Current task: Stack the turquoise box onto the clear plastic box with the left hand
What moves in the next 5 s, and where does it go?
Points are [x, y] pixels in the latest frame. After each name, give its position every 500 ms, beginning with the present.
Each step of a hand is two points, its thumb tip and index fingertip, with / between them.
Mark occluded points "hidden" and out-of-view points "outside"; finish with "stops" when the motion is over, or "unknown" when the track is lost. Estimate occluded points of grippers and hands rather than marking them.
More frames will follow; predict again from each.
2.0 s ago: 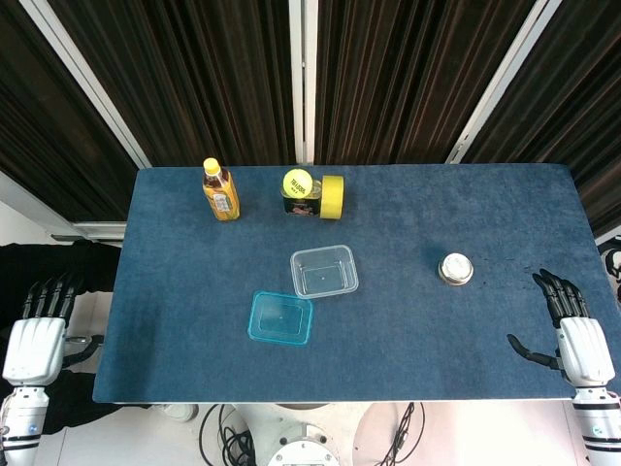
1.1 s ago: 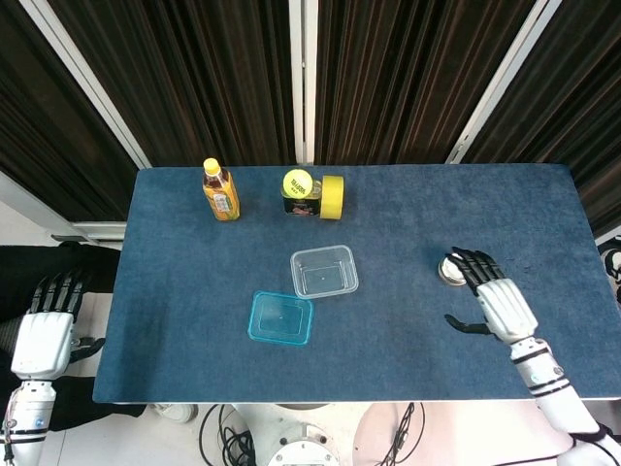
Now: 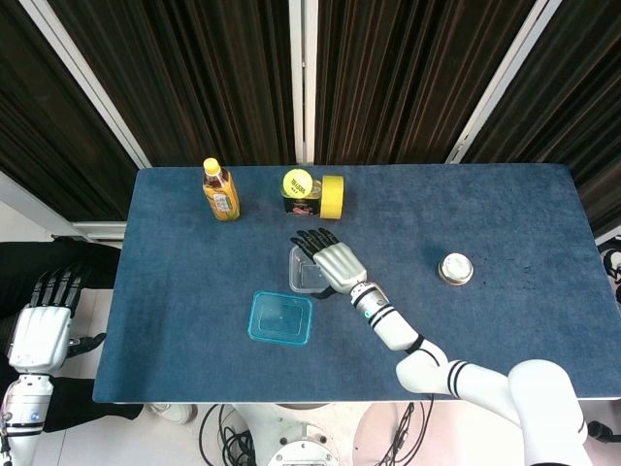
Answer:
turquoise plastic box lid: [280, 318] [280, 318] [280, 318] [280, 318] [280, 318] [280, 318] [280, 318] [282, 317] [270, 304] [270, 285] [307, 265]
left robot hand: [105, 335]/[86, 266] [114, 331]/[102, 263] [190, 341]/[216, 279] [224, 337]/[257, 280] [247, 348]/[282, 293] [257, 347]/[288, 293] [263, 346]/[291, 292] [265, 343]/[293, 291] [252, 331]/[278, 275] [250, 312]/[277, 255] [278, 285]/[316, 235]
right robot hand: [311, 294]/[291, 239] [301, 286]/[279, 232] [379, 283]/[367, 220] [442, 296]/[446, 229] [463, 300]/[475, 233] [468, 303]/[484, 237] [470, 307]/[487, 241] [472, 309]/[490, 243] [473, 309]/[491, 243] [474, 309]/[493, 242] [481, 312]/[503, 244]

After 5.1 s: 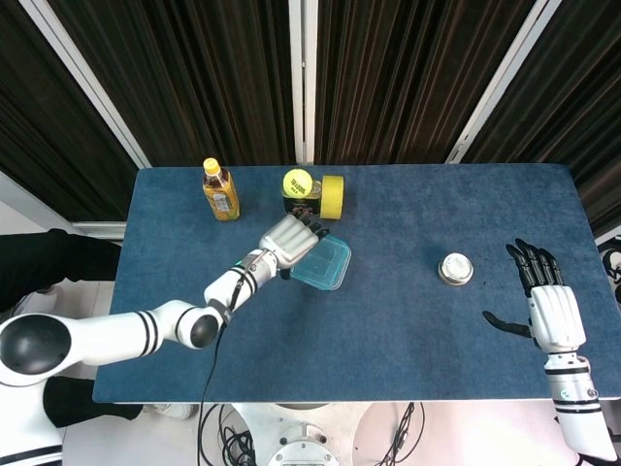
left robot hand: [286, 279]/[328, 231] [299, 274]/[344, 231] [296, 277]/[338, 233] [296, 279]/[336, 234] [296, 279]/[333, 233] [298, 280]/[334, 233] [297, 282]/[333, 235] [296, 283]/[332, 235] [295, 283]/[331, 233] [288, 286]/[324, 237] [283, 291]/[316, 243]

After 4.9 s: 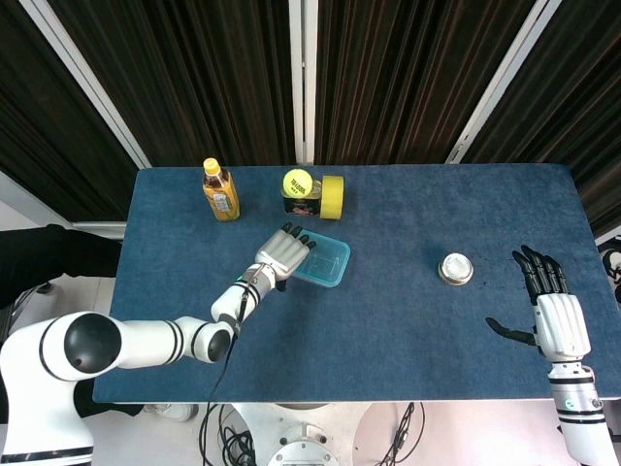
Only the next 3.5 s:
left robot hand: [282, 290]/[315, 243] [283, 292]/[316, 245] [269, 308]/[304, 260] [267, 313]/[302, 266] [293, 317]/[334, 275] [300, 319]/[341, 276] [276, 306]/[306, 258] [192, 279]/[197, 221]

